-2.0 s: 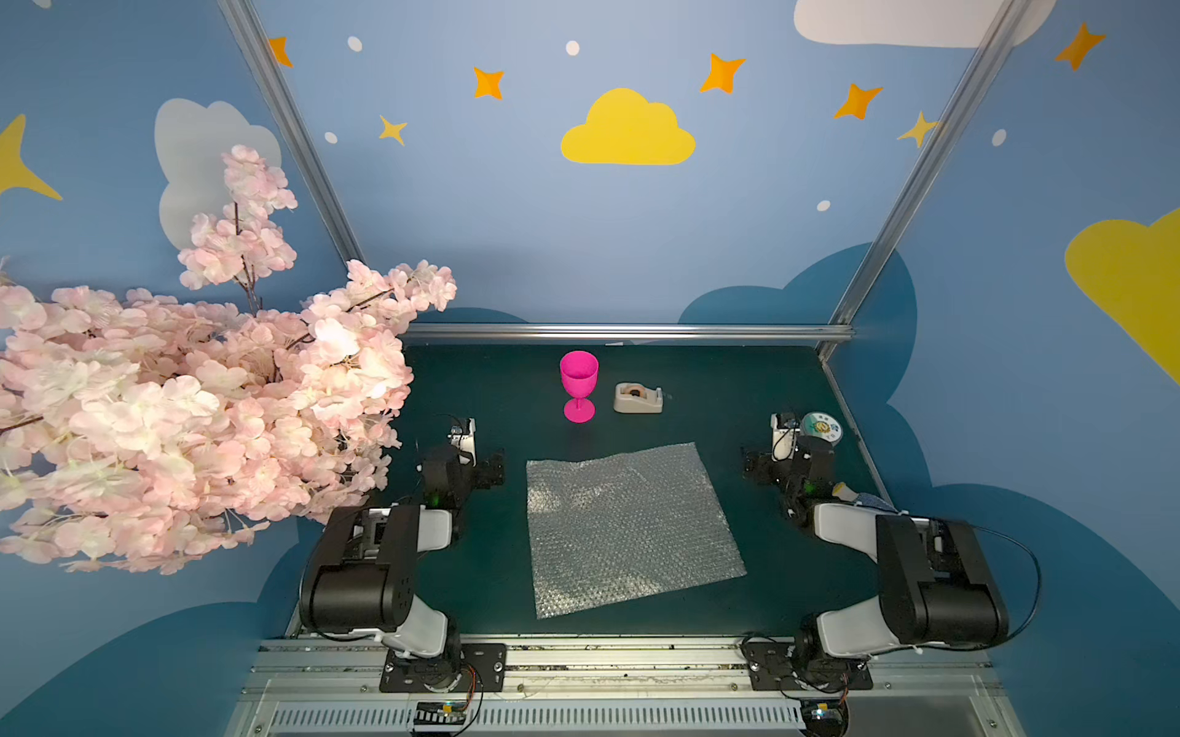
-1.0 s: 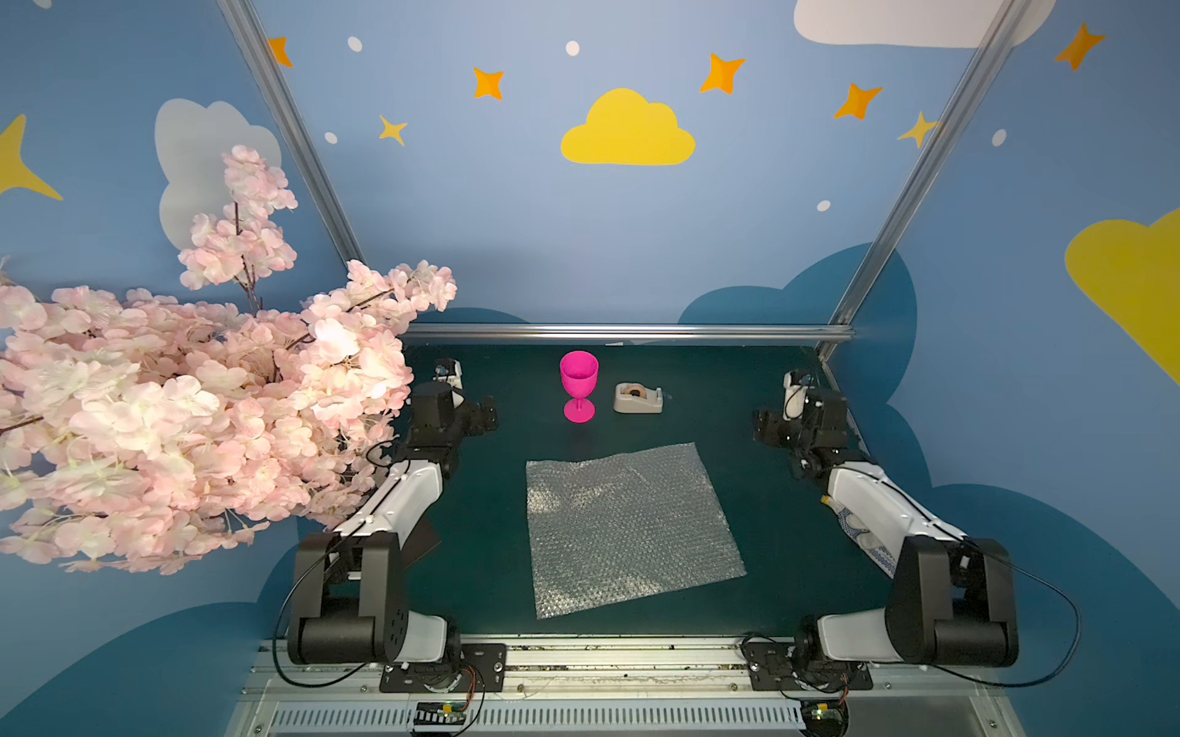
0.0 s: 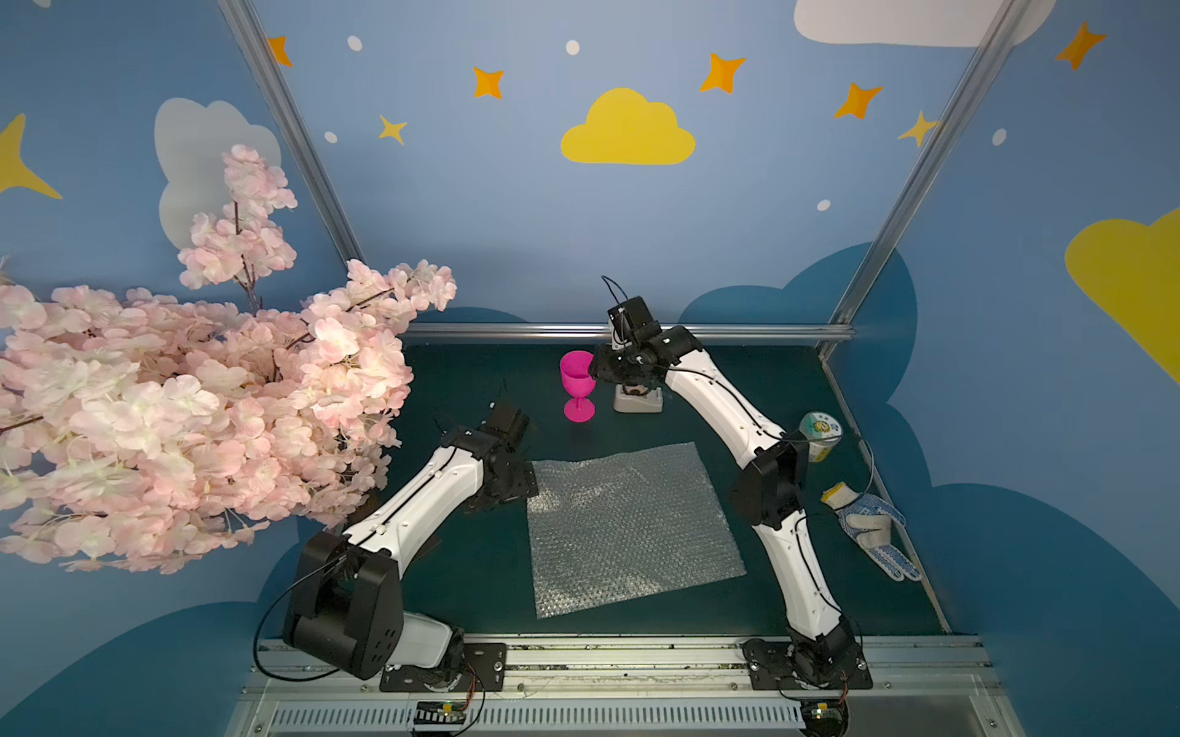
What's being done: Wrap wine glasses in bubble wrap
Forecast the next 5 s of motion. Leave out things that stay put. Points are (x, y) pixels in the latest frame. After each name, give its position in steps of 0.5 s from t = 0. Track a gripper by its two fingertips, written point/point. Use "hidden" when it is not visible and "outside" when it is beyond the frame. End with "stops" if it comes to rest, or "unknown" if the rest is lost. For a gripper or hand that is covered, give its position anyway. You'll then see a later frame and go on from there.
pink wine glass: (579, 383) (579, 383) (587, 395) (606, 424) (621, 469) (616, 533) (606, 520) (605, 518) (599, 516) (591, 519) (585, 529)
robot's left gripper: (483, 500)/(525, 489) (483, 506)/(526, 496) (481, 493)/(524, 484) (477, 489)/(521, 480) (482, 467)/(525, 458) (493, 459)/(535, 452) (505, 495)/(546, 488) (513, 532)/(549, 520) (516, 543)/(545, 532) (517, 554)/(541, 544) (525, 563)/(544, 554)
robot's right gripper: (591, 369)/(611, 373) (586, 362)/(605, 367) (593, 369)/(597, 370) (608, 378)/(608, 378) (644, 459)/(644, 459) (620, 503)/(622, 503) (606, 456)/(627, 447) (614, 529)/(629, 527) (596, 546)/(609, 544) (599, 547)/(602, 546) (597, 564)/(600, 564)

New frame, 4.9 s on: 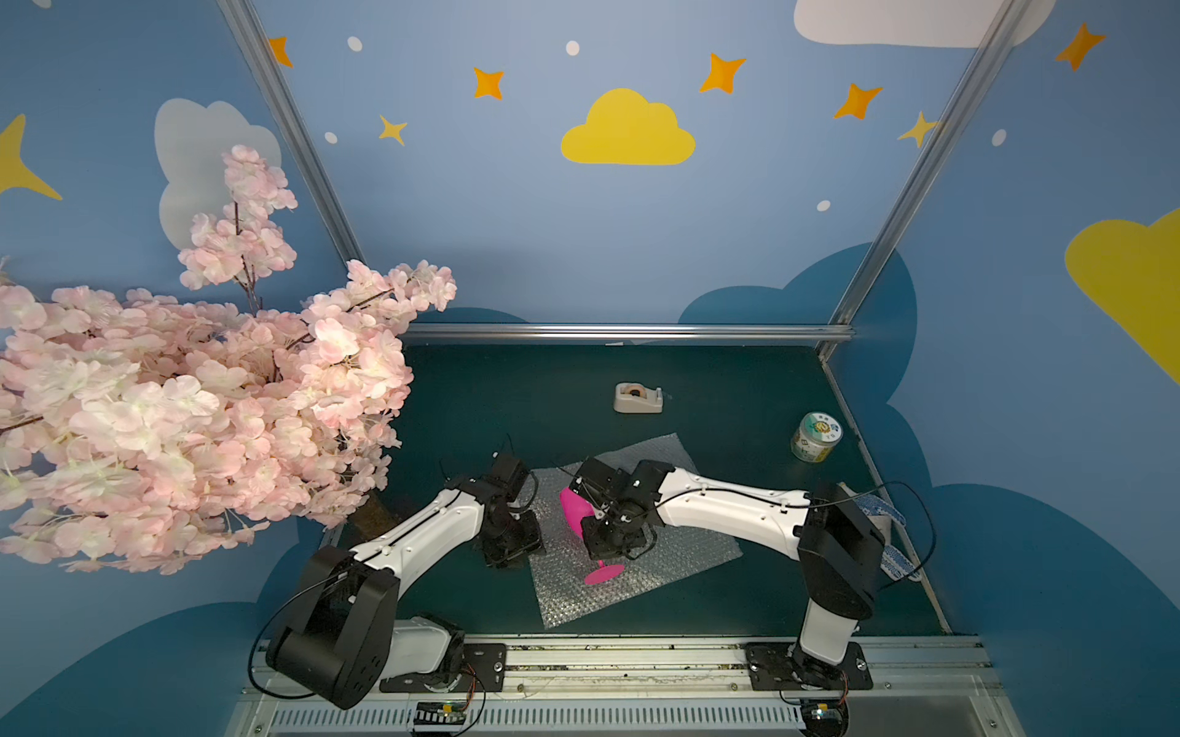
pink wine glass: (586, 527) (582, 538) (585, 535) (592, 527) (604, 525) (611, 525) (612, 525) (616, 525) stops
clear bubble wrap sheet: (621, 525) (620, 525) (622, 524) (636, 520) (652, 518) stops
robot's left gripper: (524, 562)/(544, 552) (527, 574)/(540, 566) (534, 562)/(538, 560) (556, 528)/(556, 528) (600, 515)/(600, 515) (620, 512)/(620, 512) (622, 513)/(622, 513) (603, 514)/(627, 509) (580, 501)/(625, 493) (589, 505)/(632, 500) (591, 505)/(633, 501)
robot's right gripper: (595, 556)/(598, 556) (591, 571)/(595, 570) (588, 559)/(603, 555) (612, 523)/(622, 523) (615, 535)/(628, 537) (611, 534)/(625, 537) (613, 535)/(617, 536) (623, 542)/(623, 542) (636, 538)/(636, 538) (641, 539)/(643, 540) (669, 529)/(678, 532)

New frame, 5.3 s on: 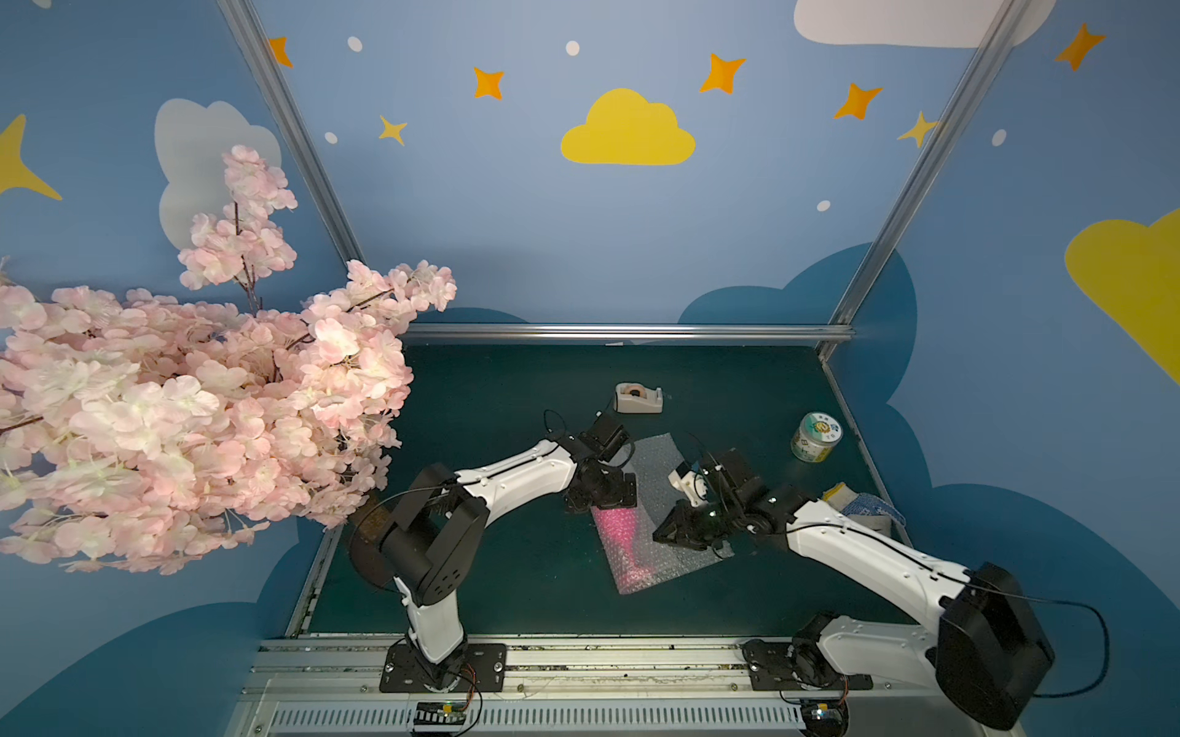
pink wine glass: (619, 531) (614, 531) (610, 527) (612, 527) (609, 527) (607, 521) (614, 517) (624, 516) stops
robot's left gripper: (589, 505)/(632, 501) (585, 505)/(627, 501) (585, 500)/(626, 497) (587, 501)/(627, 500) (585, 504)/(625, 502) (583, 499)/(626, 494) (586, 482)/(628, 469) (599, 482)/(638, 474) (613, 475)/(653, 474) stops
robot's right gripper: (655, 537)/(660, 539) (645, 554)/(648, 556) (648, 548)/(656, 551) (633, 541)/(654, 537) (608, 561)/(642, 544) (598, 561)/(628, 546) (610, 556)/(636, 547) (619, 552)/(642, 546) (631, 548)/(652, 545) (668, 522)/(694, 524) (702, 505)/(722, 516)

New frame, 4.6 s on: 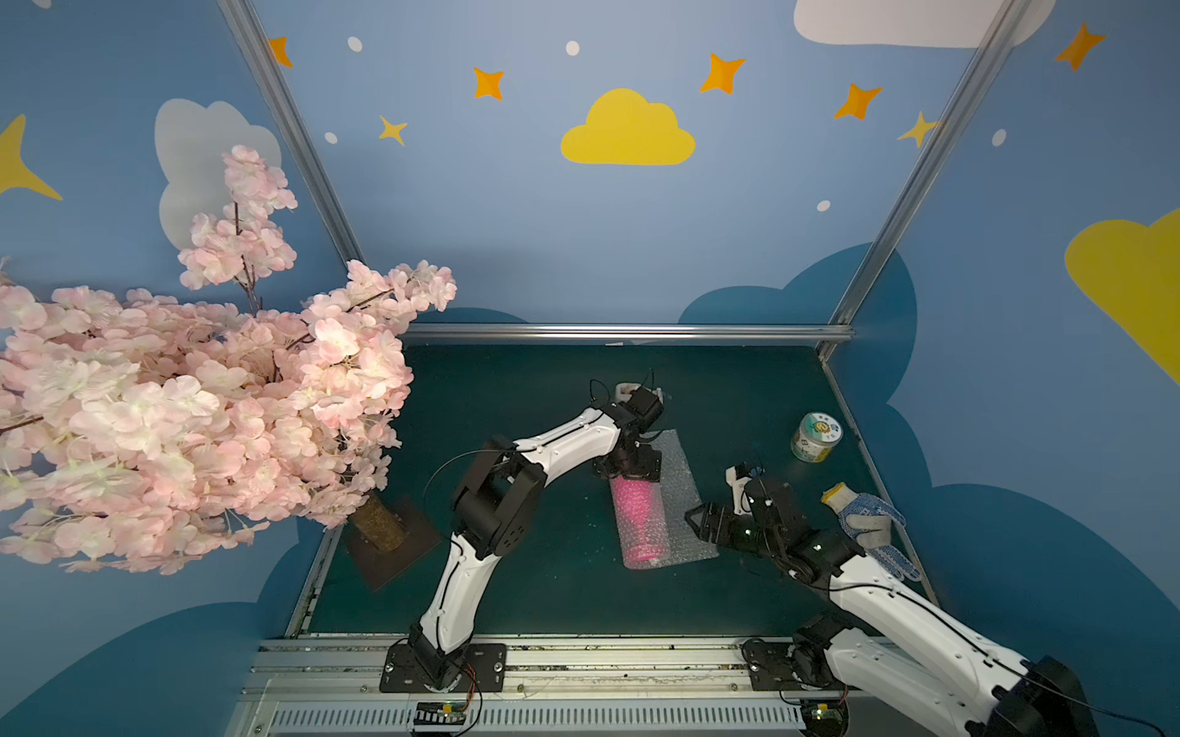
pink wine glass: (636, 512) (632, 512) (628, 512) (624, 512) (621, 513) (619, 514) (617, 514) (613, 511) stops
clear bubble wrap sheet: (658, 501) (654, 501) (650, 501) (645, 501) (632, 500) (623, 499) stops
robot's left gripper: (610, 472)/(650, 475) (605, 474)/(645, 478) (604, 475)/(643, 479) (602, 476)/(640, 480) (598, 476)/(636, 478) (590, 478)/(628, 476) (587, 480)/(625, 475) (585, 478)/(622, 470) (578, 475)/(618, 464) (586, 476)/(624, 464) (593, 469)/(632, 461)
robot's right gripper: (687, 516)/(715, 524) (688, 490)/(707, 498) (674, 490)/(690, 497) (668, 502)/(673, 506) (655, 505)/(657, 507) (637, 504)/(639, 505) (611, 510)/(630, 512) (618, 522)/(625, 522) stops

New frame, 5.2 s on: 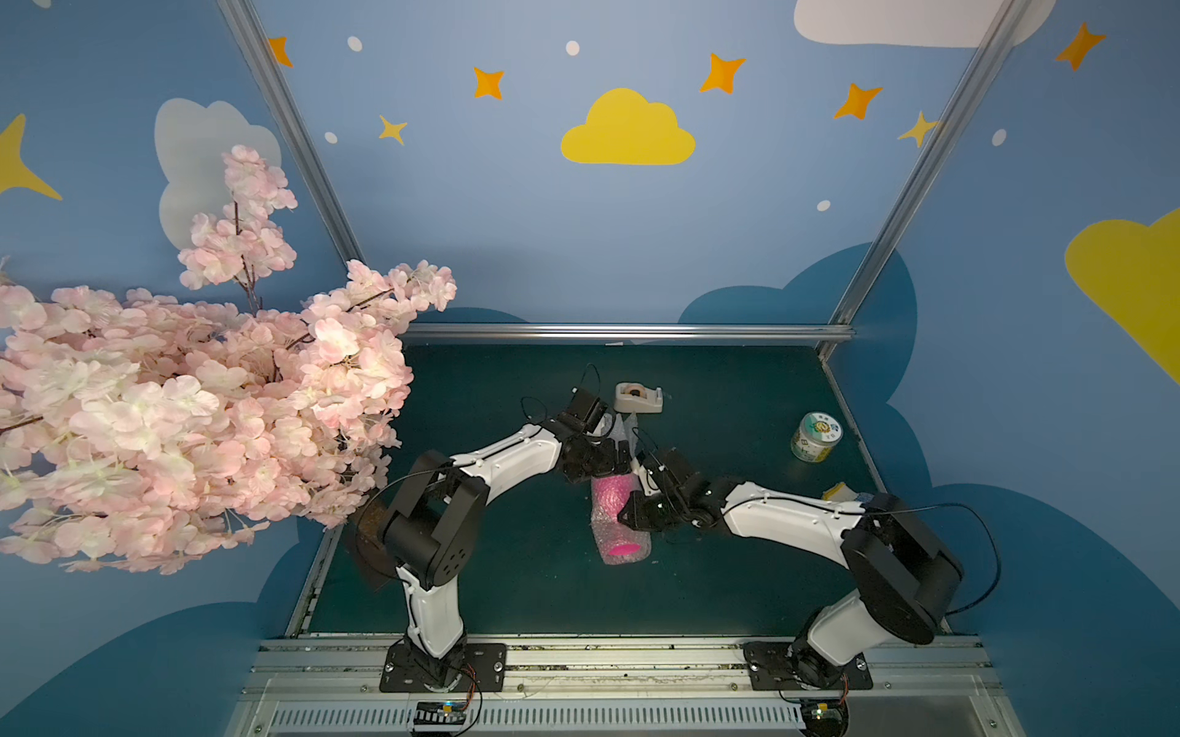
robot's right gripper: (618, 519)/(625, 520) (620, 517)/(627, 518) (620, 499)/(633, 501) (654, 474)/(665, 477) (643, 483)/(649, 485) (631, 477)/(636, 479) (626, 480)/(629, 481) (619, 482)/(625, 484) (612, 512)/(631, 513) (613, 517)/(618, 516) (617, 514)/(617, 514)

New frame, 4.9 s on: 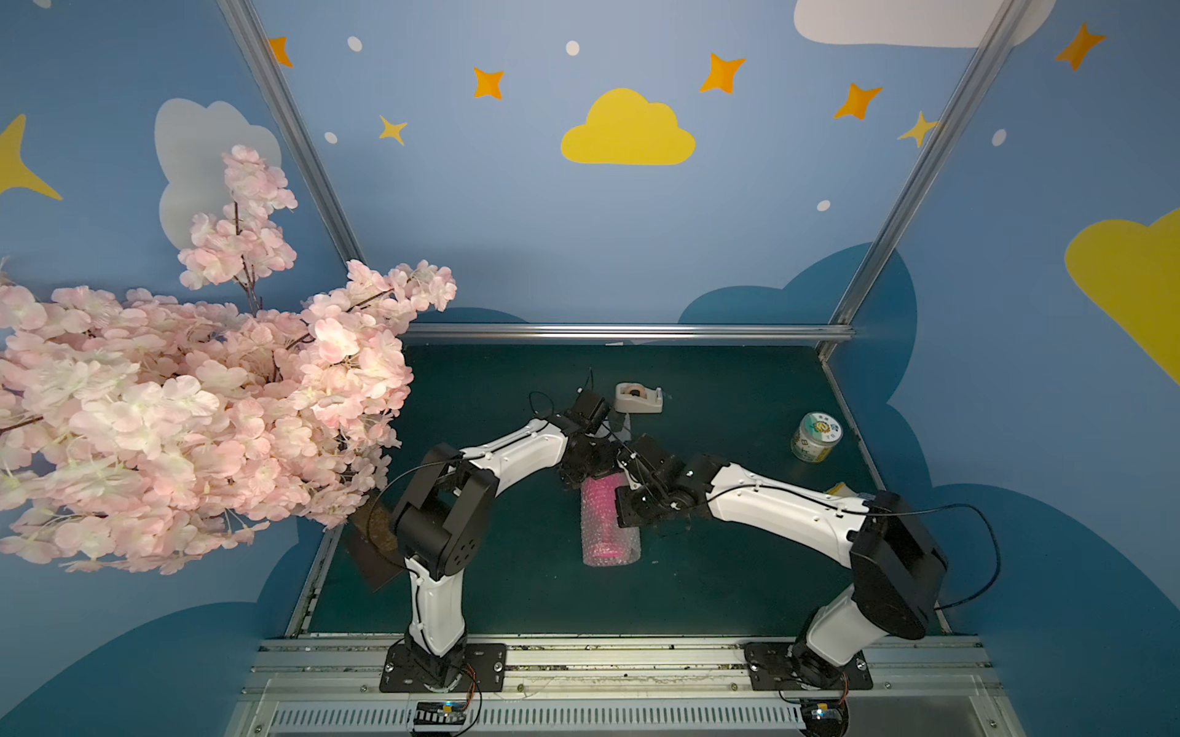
clear bubble wrap sheet: (608, 496) (607, 495) (605, 494) (607, 494) (607, 495) (598, 497) (588, 499) stops
robot's left gripper: (585, 480)/(623, 467) (587, 480)/(625, 466) (591, 477)/(621, 466) (597, 476)/(625, 466) (601, 477)/(630, 469) (587, 477)/(617, 467) (567, 479)/(597, 465) stops
robot's right gripper: (620, 516)/(620, 516) (605, 512)/(605, 512) (597, 512)/(606, 510) (657, 450)/(672, 459) (644, 446)/(659, 455) (649, 447)/(663, 456) (673, 407)/(687, 416) (673, 397)/(685, 411) (667, 383)/(675, 399) (662, 379)/(668, 396) (660, 381)/(663, 394)

